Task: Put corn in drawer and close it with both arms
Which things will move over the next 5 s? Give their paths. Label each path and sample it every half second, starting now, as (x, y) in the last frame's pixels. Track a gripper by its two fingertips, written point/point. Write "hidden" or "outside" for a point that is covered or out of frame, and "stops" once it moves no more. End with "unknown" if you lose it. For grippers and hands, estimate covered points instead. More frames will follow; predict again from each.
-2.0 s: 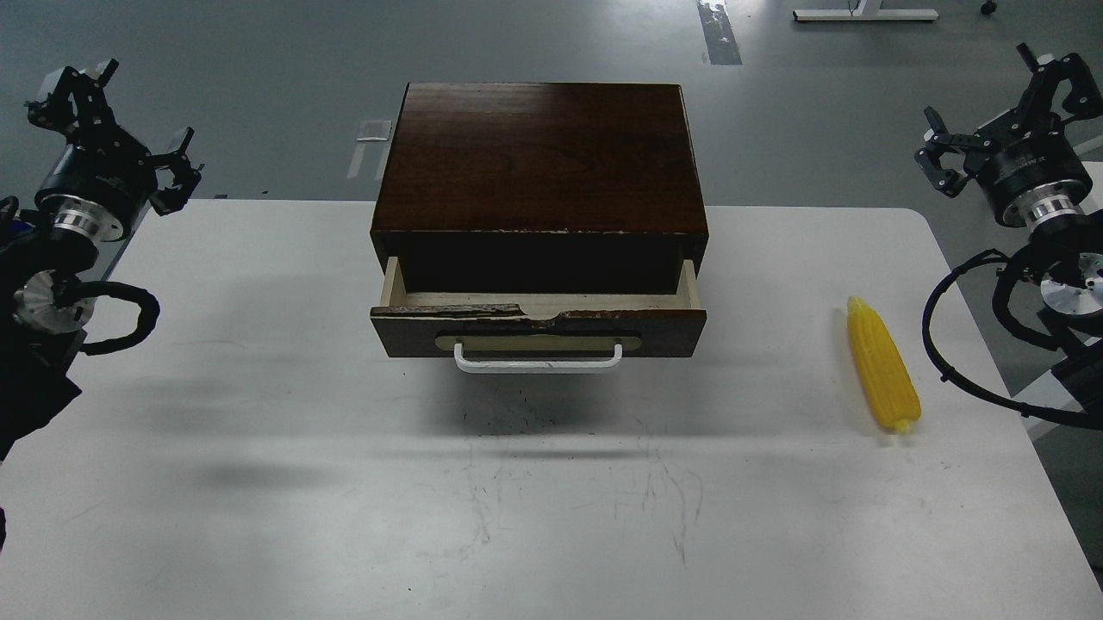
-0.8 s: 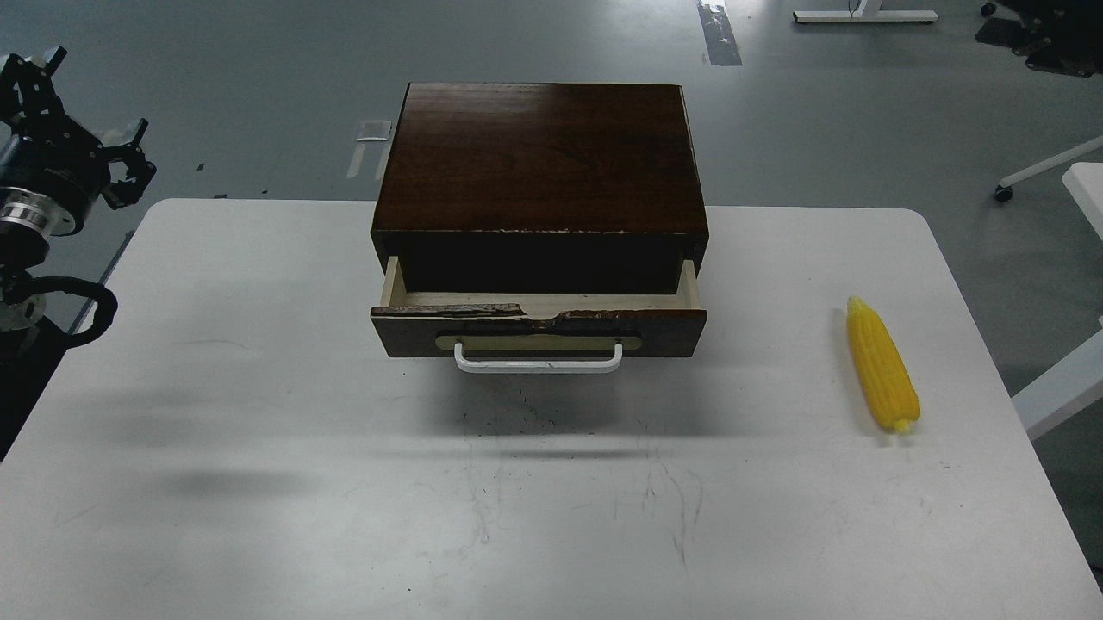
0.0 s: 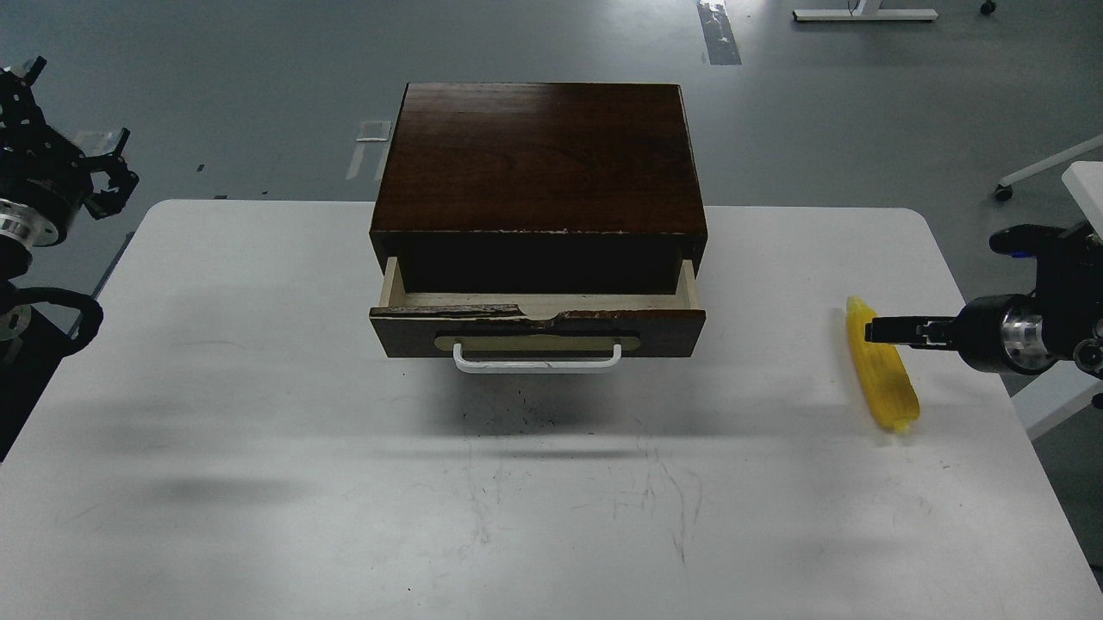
yellow corn cob: (882, 365) (881, 367) (865, 197) (742, 74) (574, 170) (510, 246) (526, 269) (526, 262) (526, 262) (526, 262) (533, 293)
robot's left gripper: (33, 60)/(113, 123) (28, 64)/(108, 127) (17, 66)/(98, 130) (24, 68)/(104, 132) outside/(64, 122) outside/(56, 120) outside/(57, 118) outside/(44, 114) outside outside (510, 17)/(485, 39)
robot's right gripper: (873, 333)/(935, 341) (856, 358)/(890, 362) (865, 272)/(883, 274) (738, 53)/(756, 49) (521, 170)/(530, 153) (527, 253)/(528, 233) (545, 301)/(548, 240) (523, 269)/(539, 191) (583, 22)/outside outside outside

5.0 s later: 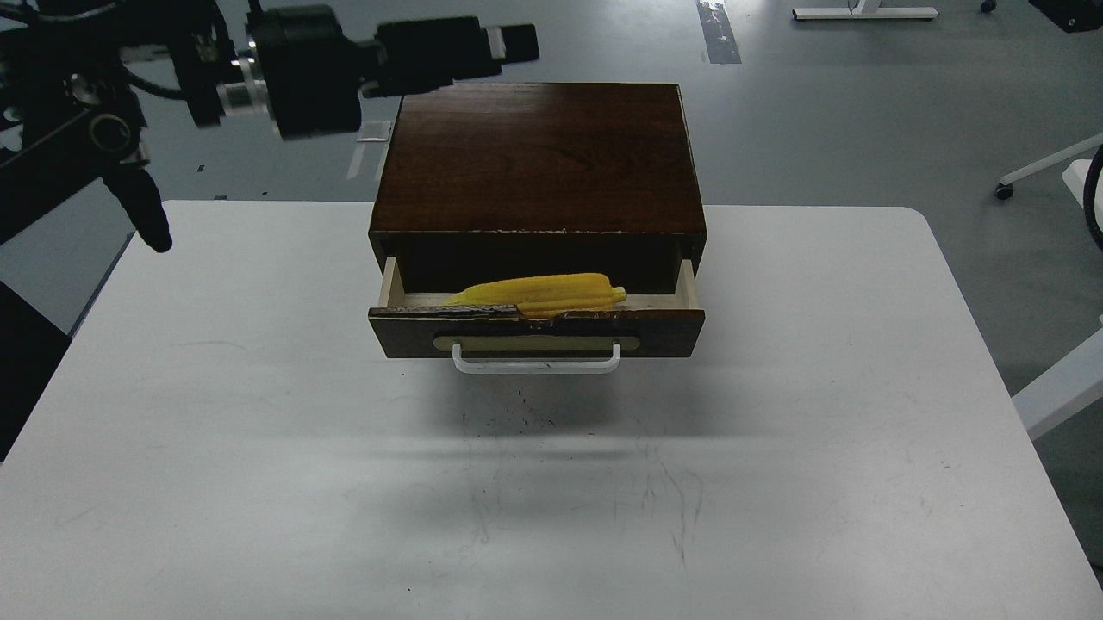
wooden drawer with white handle: (538, 310) (538, 310) (538, 310) (538, 310) (538, 310) (536, 300) (537, 282) (538, 265) stops
robot's left gripper: (541, 55)/(516, 67) (648, 248)/(648, 248) (631, 366)/(631, 366) (580, 403)/(580, 403) (556, 388)/(556, 388) (538, 360)/(538, 360) (513, 328)/(513, 328) (496, 312)/(496, 312) (491, 299)/(491, 299) (554, 328)/(554, 328) outside/(390, 37)
robot's right gripper: outside outside/(1027, 62) (1004, 105)/(920, 153) (1007, 107)/(924, 156) (1009, 102)/(925, 151) (1012, 99)/(927, 148) (1024, 95)/(938, 145) (1024, 95)/(938, 146) (1024, 101)/(938, 151) (1026, 101)/(940, 151) (1097, 72)/(999, 124)

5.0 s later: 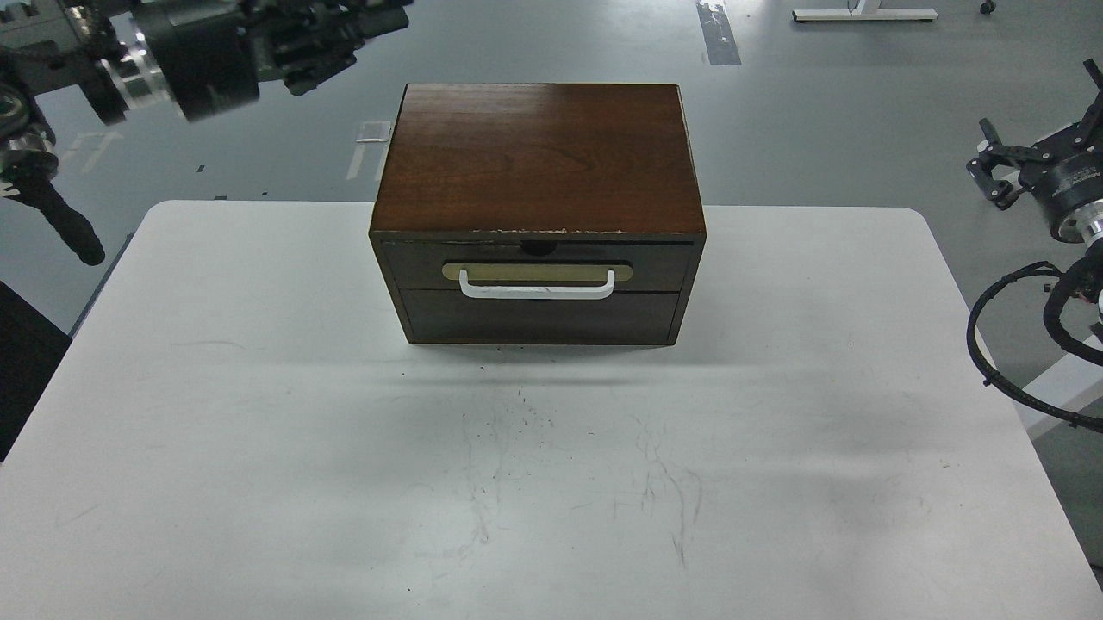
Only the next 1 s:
robot's left gripper: outside/(381, 30) outside/(154, 48) (63, 96)/(147, 146)
robot's right gripper: (1098, 70)/(1000, 122) outside/(1001, 94) (1061, 81)/(962, 120)

